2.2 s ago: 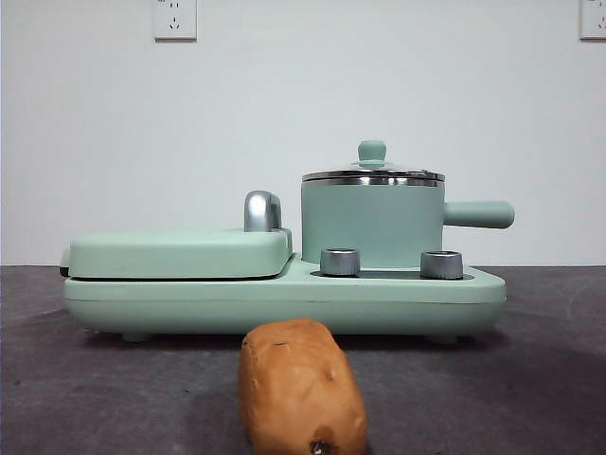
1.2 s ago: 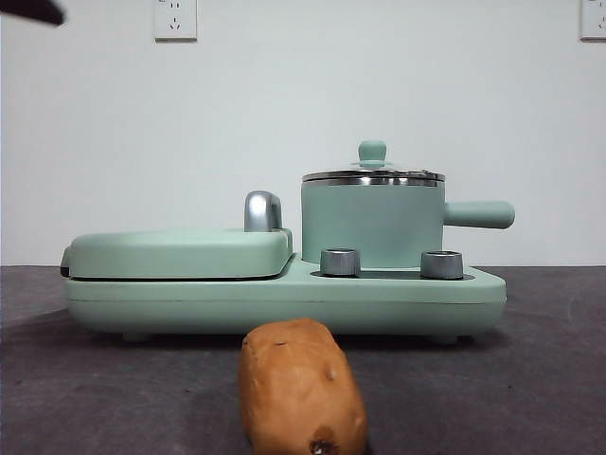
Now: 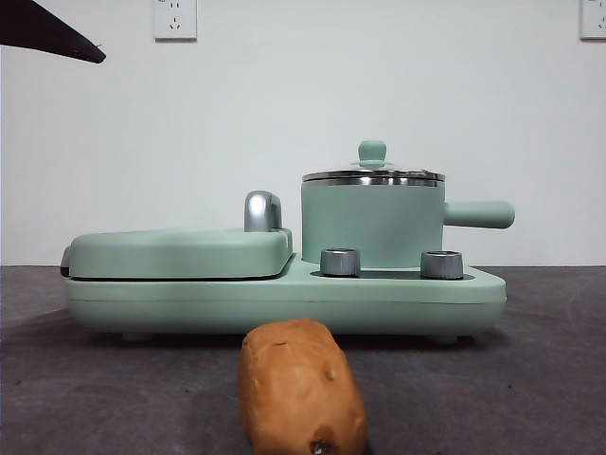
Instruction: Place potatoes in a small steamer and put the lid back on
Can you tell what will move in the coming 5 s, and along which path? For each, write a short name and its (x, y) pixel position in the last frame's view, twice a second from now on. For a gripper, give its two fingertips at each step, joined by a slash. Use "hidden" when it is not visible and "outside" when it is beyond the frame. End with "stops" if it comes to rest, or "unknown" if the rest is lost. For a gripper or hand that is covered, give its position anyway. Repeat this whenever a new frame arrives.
glass lid with green knob: (373, 169) (373, 169) (373, 169) (373, 169) (373, 169) (373, 169) (373, 164) (335, 75) (268, 35) (220, 35) (207, 37)
left gripper: (104, 60)/(161, 0) (172, 74)/(231, 1) (263, 101)/(327, 42) (323, 130)/(391, 100) (348, 152)/(416, 137) (347, 161)/(402, 150) (360, 154)/(386, 149) (324, 56)/(351, 52) (260, 10)/(285, 12) (211, 14)/(237, 15) (198, 18)/(224, 19)
right gripper: outside outside outside outside outside outside outside outside (401, 40)/(497, 128) (289, 212)/(424, 266) (228, 360)/(385, 376)

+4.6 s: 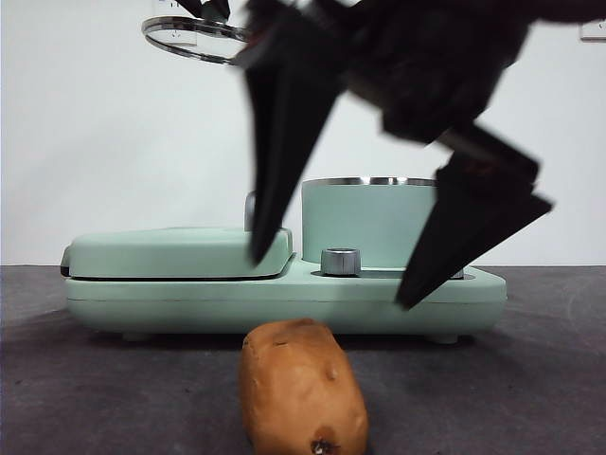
orange-brown potato: (302, 391) (302, 391) (306, 384) (301, 263) (331, 115) (387, 75) (376, 143) (369, 182) (371, 193) (373, 197) hidden
right gripper: (255, 264)/(401, 307) (221, 389)/(380, 396) (236, 426)/(363, 407) (252, 297)/(349, 273) (295, 135)/(366, 126) (360, 89)/(414, 87) (354, 157)/(400, 153) (350, 190)/(395, 188) (348, 194)/(395, 192) (344, 177)/(399, 182) (380, 101)/(446, 111)

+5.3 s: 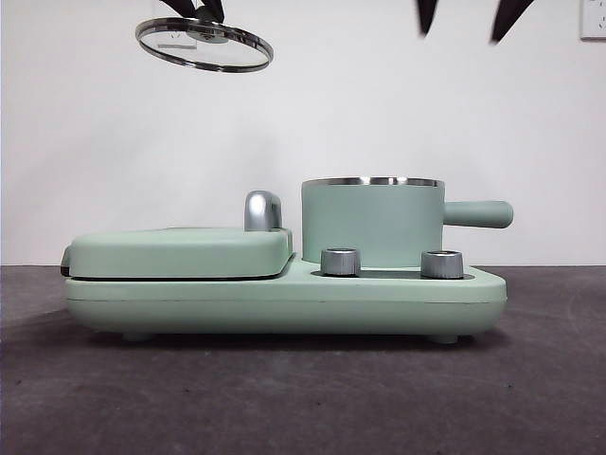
glass lid with green knob: (205, 42) (231, 38) (279, 59) (348, 106) (372, 121) (377, 121) (370, 136) (371, 158) (376, 164) (386, 161) (381, 161)
left gripper: (196, 19)/(223, 23) (222, 12)/(248, 16) (269, 35)/(297, 35) (335, 85)/(363, 85) (357, 103)/(386, 100) (361, 104)/(391, 100) (355, 122)/(385, 118) (356, 147)/(385, 144) (361, 154)/(391, 151) (373, 147)/(401, 145) (368, 147)/(397, 145)

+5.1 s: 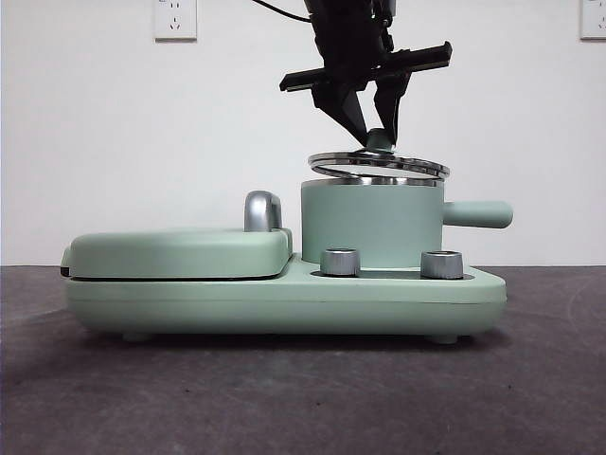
left gripper: (366, 147)/(395, 145) (355, 151)/(384, 149) (357, 153)/(385, 151) (356, 156)/(388, 153) (326, 128)/(389, 123) (207, 97)/(295, 74) outside outside outside outside outside

